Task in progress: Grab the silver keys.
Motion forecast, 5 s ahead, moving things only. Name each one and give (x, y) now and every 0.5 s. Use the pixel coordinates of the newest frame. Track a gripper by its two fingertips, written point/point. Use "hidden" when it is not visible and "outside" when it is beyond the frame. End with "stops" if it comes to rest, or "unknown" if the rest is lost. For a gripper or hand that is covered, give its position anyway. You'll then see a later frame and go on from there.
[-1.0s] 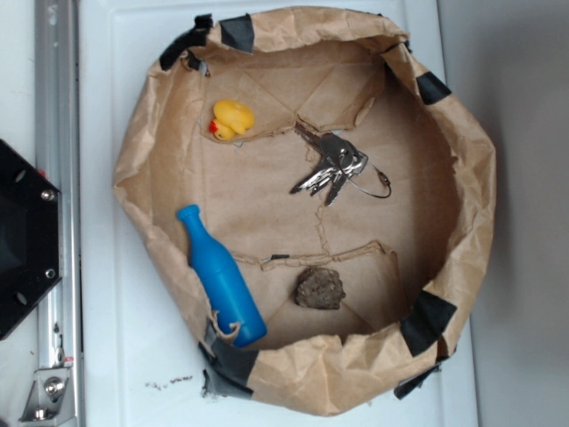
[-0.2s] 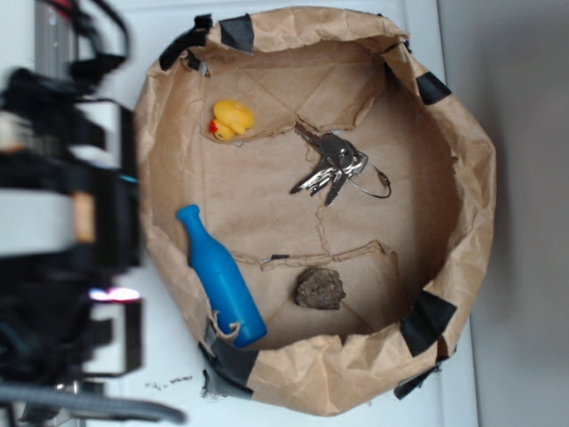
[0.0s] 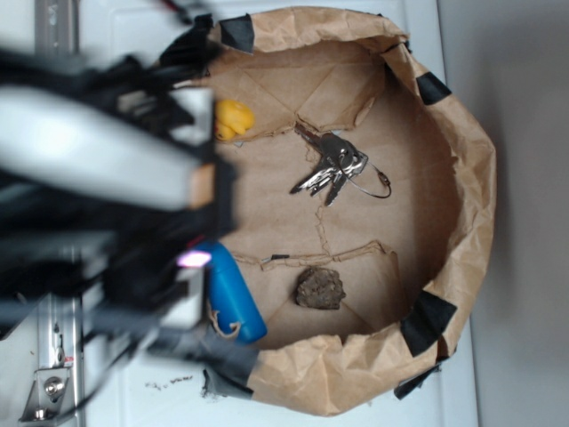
black robot gripper: (194, 117)/(185, 297) (249, 92)/(239, 248) (297, 91)/(266, 230) (347, 109)/(284, 212) (377, 130)/(308, 205) (373, 133)/(311, 201) (370, 137)/(314, 196) (359, 146)/(322, 185) (343, 159)/(333, 170) (347, 158)/(338, 169) (342, 151)/(333, 162)

